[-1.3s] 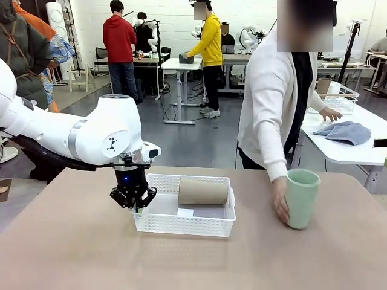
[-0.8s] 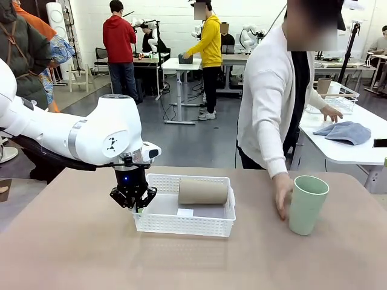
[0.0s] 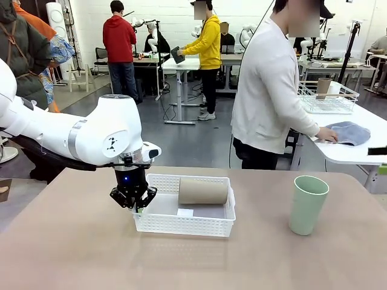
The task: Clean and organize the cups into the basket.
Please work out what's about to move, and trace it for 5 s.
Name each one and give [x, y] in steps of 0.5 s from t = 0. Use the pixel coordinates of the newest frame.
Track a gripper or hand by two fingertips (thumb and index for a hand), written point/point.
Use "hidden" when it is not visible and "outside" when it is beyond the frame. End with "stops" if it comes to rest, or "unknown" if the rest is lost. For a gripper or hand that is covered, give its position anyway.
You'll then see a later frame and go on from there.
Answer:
light green cup: [308, 205] [308, 205] [308, 205] [308, 205] [308, 205] [308, 205] [307, 205] [307, 205] [302, 188] [298, 171] [294, 156]
brown cup: [323, 90] [323, 90] [323, 90] [323, 88] [325, 81] [327, 73] [334, 71] hidden hidden hidden [345, 90]
blue cloth: [344, 132] [338, 122] [332, 112] [329, 103] [336, 98] [343, 92] [342, 86] [334, 100] [338, 101] [341, 101] [344, 102]
hand on the left: [334, 133]/[337, 140] [331, 123]/[335, 128] [327, 112]/[333, 116] [326, 103]/[333, 105] [331, 97]/[339, 99] [336, 91]/[345, 92] [338, 85]/[347, 86] [334, 92]/[343, 97] [335, 93]/[345, 97] [336, 94]/[346, 97] [338, 95]/[348, 97]
hand on the right: outside outside outside [340, 93]/[352, 92] [330, 82]/[341, 80] [320, 71]/[330, 68] [331, 74]/[337, 69] [333, 83]/[341, 83] [334, 84]/[343, 83] [336, 85]/[344, 82] [338, 86]/[346, 82]
robot's right gripper: [369, 153]/[380, 169] [356, 194]/[367, 214] [351, 208]/[362, 229] [347, 209]/[359, 230] [320, 207]/[332, 228] [311, 208]/[322, 228] [300, 215]/[313, 235] [290, 214]/[303, 234] [286, 224]/[287, 225] [283, 210]/[291, 222] [281, 169]/[288, 175]

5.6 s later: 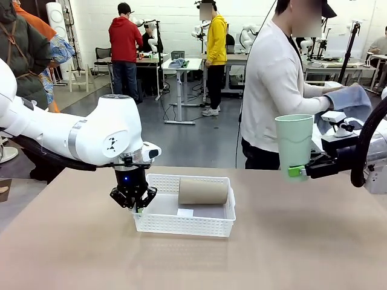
light green cup: [294, 147] [276, 146] [212, 165] [197, 175] [196, 183] [198, 192] [197, 203] stops
brown cup: [346, 93] [342, 90] hidden hidden hidden hidden hidden [350, 91] [347, 84] [343, 77] hidden
blue cloth: [345, 108] [339, 108] [334, 102] [332, 106] hidden hidden hidden [339, 106] [340, 101] [339, 97] [330, 100]
hand on the left: [339, 97]/[349, 99] [335, 100]/[345, 103] [331, 99]/[341, 101] [333, 98]/[341, 101] outside outside outside [337, 96]/[348, 98] [335, 95]/[346, 96] [335, 92]/[344, 93] [335, 87]/[342, 90]
hand on the right: [339, 89]/[347, 87] [334, 91]/[343, 85] outside outside outside outside outside [337, 89]/[346, 85] [335, 85]/[342, 80] [332, 80]/[339, 75] [331, 81]/[340, 80]
robot's right gripper: [281, 166]/[287, 173] [268, 167]/[272, 175] [215, 184]/[213, 190] [207, 191]/[206, 198] [214, 198]/[213, 208] [211, 199]/[210, 212] [214, 200]/[212, 213] [213, 170]/[210, 183] [252, 135]/[256, 146] [317, 160]/[326, 173] [343, 166]/[350, 179]

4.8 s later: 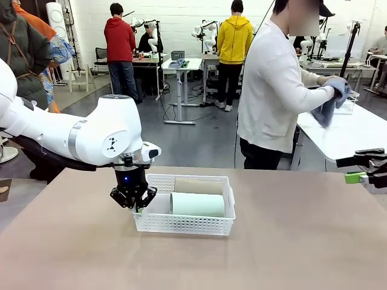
brown cup: hidden hidden hidden hidden [345, 75] [335, 95] [295, 174] [288, 207] stops
blue cloth: [331, 100] [328, 101] [333, 94] [339, 99] [345, 127] [345, 134] [345, 134] [345, 134] [345, 134] [345, 134] [345, 127]
hand on the left: [337, 86]/[345, 89] [332, 88]/[339, 92] [333, 85]/[342, 86] [339, 95]/[347, 95] [351, 124]/[353, 132] [339, 103]/[343, 103] [290, 171]/[289, 188] [278, 201]/[275, 224] [278, 182]/[267, 198] [331, 124]/[334, 128] [352, 104]/[353, 109]
hand on the right: [331, 80]/[340, 78] [330, 82]/[338, 82] outside outside [336, 86]/[341, 70] [327, 94]/[333, 94] [334, 114]/[345, 115] [326, 124]/[335, 124] [326, 123]/[334, 125] [320, 121]/[328, 123] outside
robot's right gripper: [336, 164]/[344, 178] [344, 166]/[350, 180] [343, 166]/[350, 180] [343, 166]/[350, 180] [343, 166]/[350, 180] [343, 166]/[350, 180] [343, 166]/[350, 180] [343, 166]/[350, 180] [343, 166]/[350, 180] [343, 183]/[350, 198] [338, 204]/[344, 221]

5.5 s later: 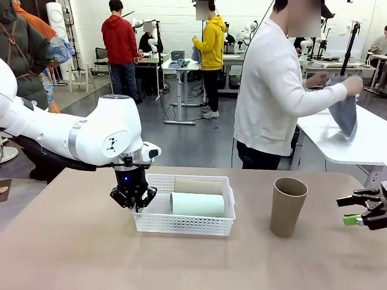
brown cup: [288, 207] [288, 207] [288, 207] [287, 207] [282, 206] [276, 206] [275, 205] [275, 205] [273, 203] [274, 196] [282, 164]
blue cloth: [342, 106] [337, 101] [341, 134] [347, 134] [346, 133] [345, 131] [345, 131] [343, 132] [341, 129] [344, 129] [347, 134]
hand on the left: [359, 82]/[359, 88] [382, 92]/[385, 97] [369, 142]/[375, 145] [335, 137]/[334, 144] outside outside outside [343, 122]/[349, 124] [347, 119]/[353, 121] [369, 118]/[374, 121] outside
hand on the right: [325, 81]/[329, 77] [350, 66]/[355, 63] outside outside outside outside outside [316, 120]/[322, 120] [316, 117]/[323, 114] [317, 114]/[325, 115] outside
robot's right gripper: [338, 205]/[344, 221] [331, 208]/[337, 224] [308, 206]/[314, 225] [293, 212]/[301, 234] [281, 215]/[290, 236] [275, 207]/[282, 226] [267, 208]/[275, 227] [264, 208]/[272, 227] [260, 215]/[263, 220] [261, 213]/[263, 219] [275, 170]/[278, 180]

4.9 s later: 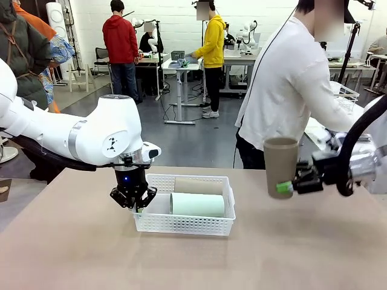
brown cup: [281, 167] [285, 148] [288, 137] [264, 142] [219, 154] [204, 165] [202, 173] [205, 181] [205, 185] [204, 187] [203, 188]
robot's right gripper: [272, 181]/[276, 192] [279, 148]/[281, 157] [279, 150]/[281, 159] [264, 155]/[266, 163] [221, 169]/[220, 175] [211, 177]/[210, 185] [211, 176]/[211, 187] [216, 185]/[217, 196] [215, 184]/[217, 196] [214, 170]/[215, 182] [236, 144]/[241, 157]

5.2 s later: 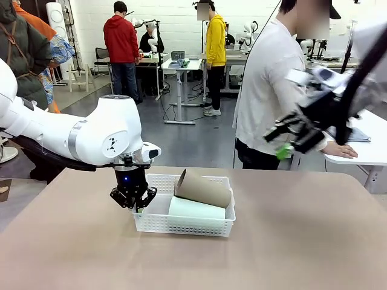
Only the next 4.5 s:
robot's right gripper: [261, 141]/[270, 155] [313, 163]/[329, 182] [322, 168]/[334, 187] [322, 165]/[335, 185] [323, 165]/[336, 185] [328, 164]/[341, 181] outside outside outside outside

